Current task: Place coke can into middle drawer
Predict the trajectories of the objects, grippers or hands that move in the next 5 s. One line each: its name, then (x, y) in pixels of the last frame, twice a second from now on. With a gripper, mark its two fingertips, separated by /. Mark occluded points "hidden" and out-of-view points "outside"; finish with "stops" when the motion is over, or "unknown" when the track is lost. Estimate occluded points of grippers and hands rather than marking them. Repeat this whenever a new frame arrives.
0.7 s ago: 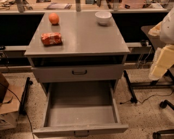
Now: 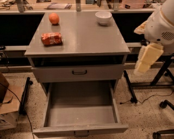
robot gripper: (138, 74)/(135, 31) (119, 68)/(114, 28) (100, 61)/(94, 25) (87, 57)/(80, 23) (79, 56)/(75, 23) (68, 51)/(66, 22) (61, 49)/(60, 24) (57, 48)/(56, 27) (54, 46)/(55, 31) (53, 45)/(54, 32) (55, 43)/(55, 29)

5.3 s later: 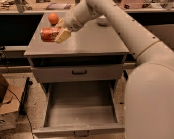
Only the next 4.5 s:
red coke can: (53, 34) (58, 53) (63, 72) (68, 92) (69, 97) (69, 100) (70, 106) (73, 110) (79, 112) (81, 111)
robot gripper: (56, 42)/(55, 27) (62, 61)/(60, 45) (68, 79)/(65, 64) (72, 99)/(71, 85) (73, 103)/(72, 91) (73, 106)/(71, 94) (73, 111)/(73, 100) (77, 115)/(77, 104) (81, 117)/(81, 107) (83, 116)/(83, 106)

